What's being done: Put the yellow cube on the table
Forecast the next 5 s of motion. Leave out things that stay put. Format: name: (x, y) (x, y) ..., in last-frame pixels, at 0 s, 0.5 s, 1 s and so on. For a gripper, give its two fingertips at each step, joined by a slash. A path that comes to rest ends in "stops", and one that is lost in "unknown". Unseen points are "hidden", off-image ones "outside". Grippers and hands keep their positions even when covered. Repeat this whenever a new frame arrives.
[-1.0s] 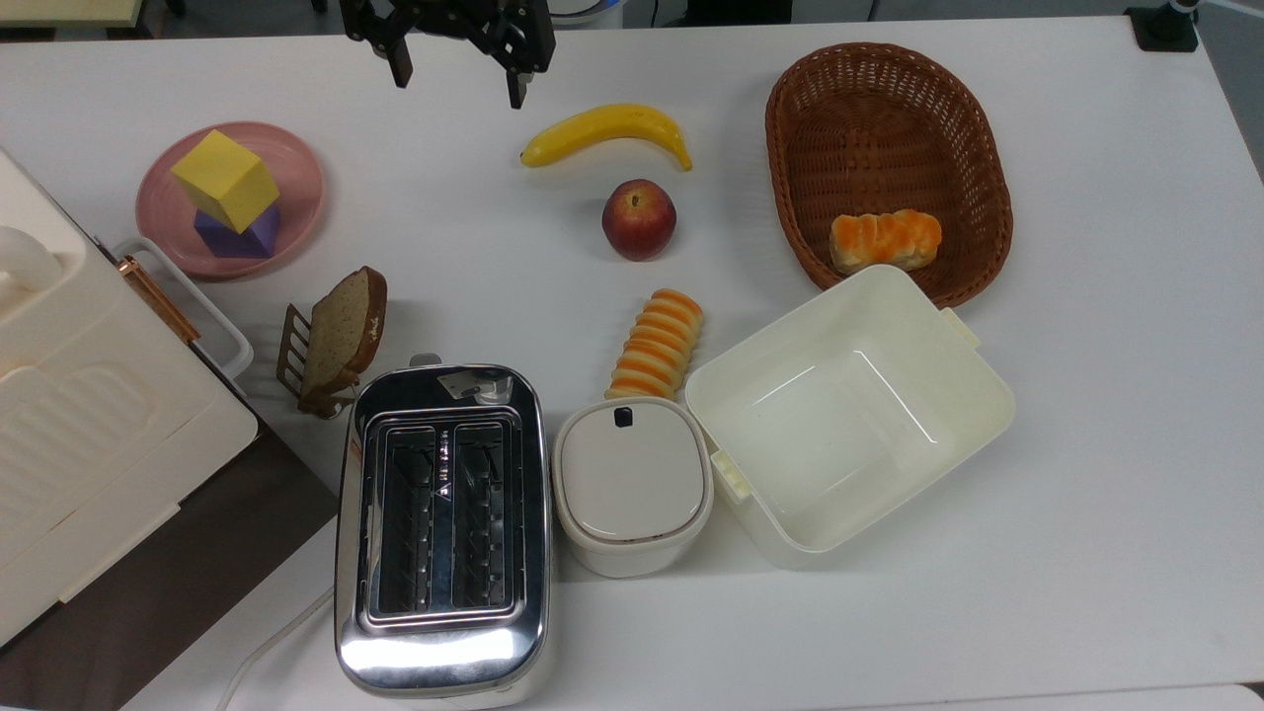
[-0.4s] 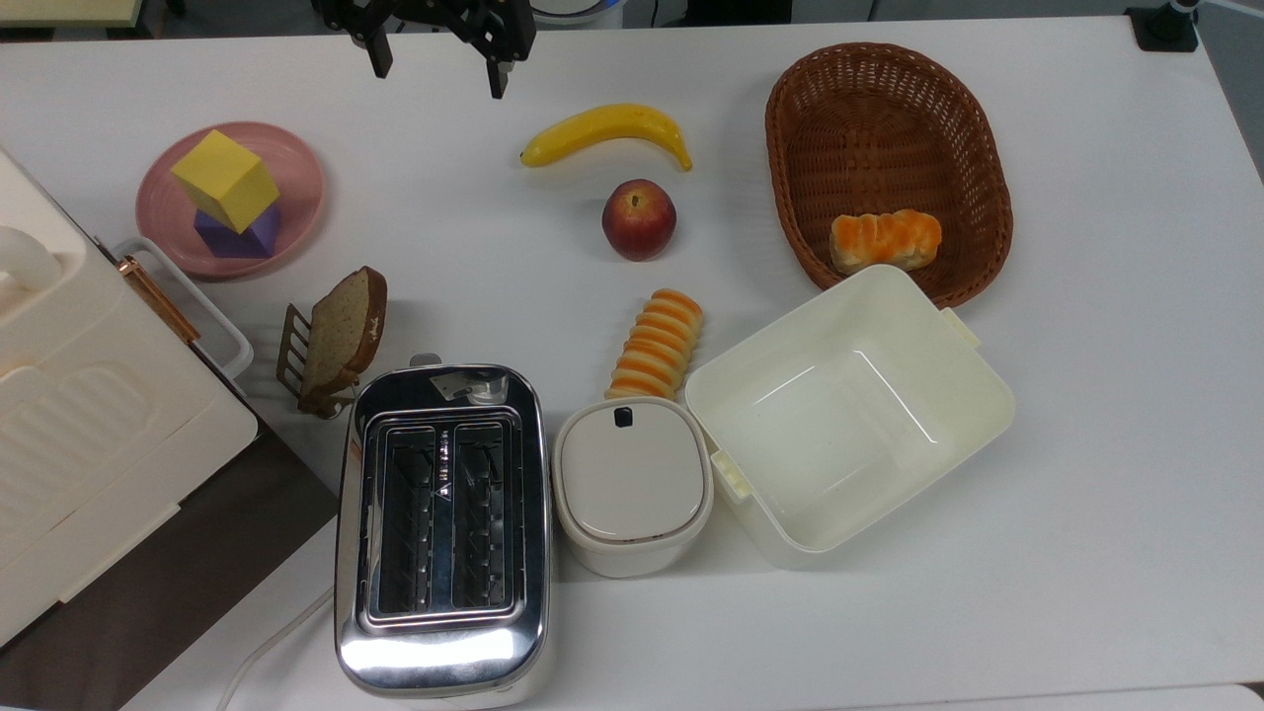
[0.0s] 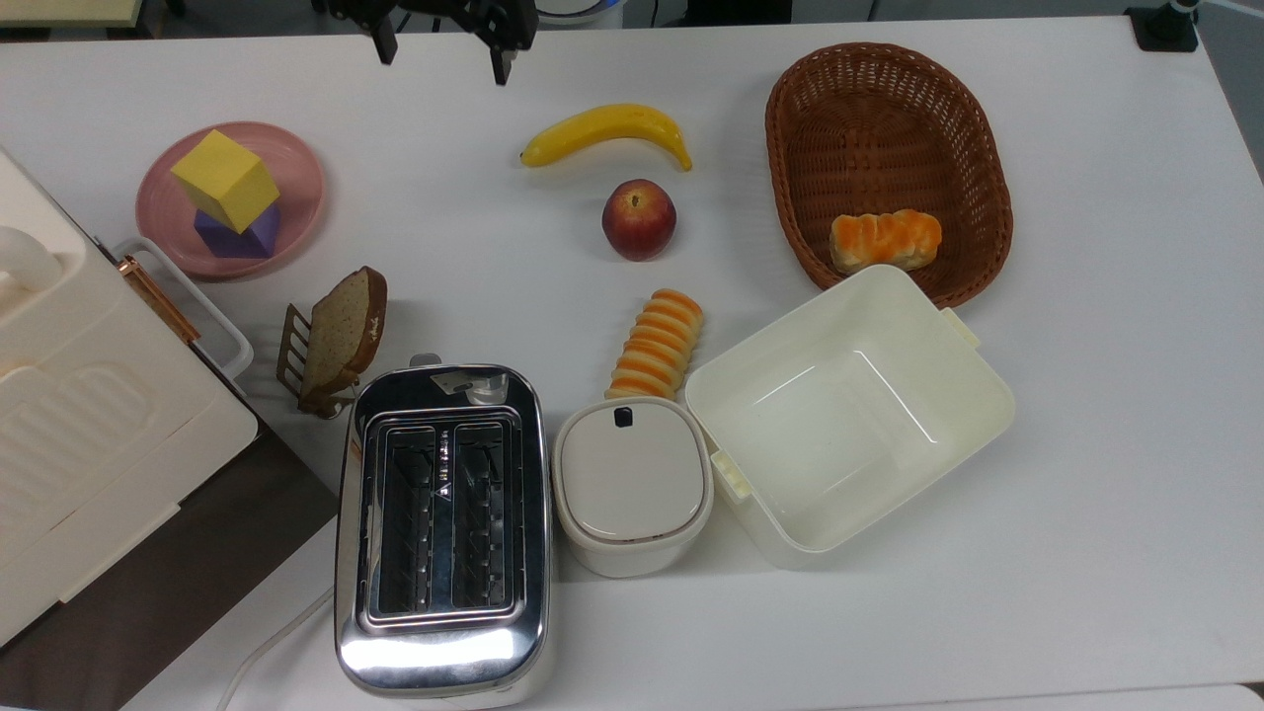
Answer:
yellow cube: (225, 180) (225, 180) (225, 180) (225, 180) (225, 180) (225, 180) (218, 177) (260, 172) (412, 160) (473, 188) (507, 219)
gripper: (393, 55)/(498, 74) (320, 11)/(408, 41) (225, 105)/(296, 144) (197, 141)/(265, 182) (172, 127)/(236, 170) (187, 143)/(249, 186) (197, 159)/(240, 185) (206, 138)/(253, 163) (394, 138)/(451, 152) (446, 174)/(500, 184) (426, 189)/(515, 204)

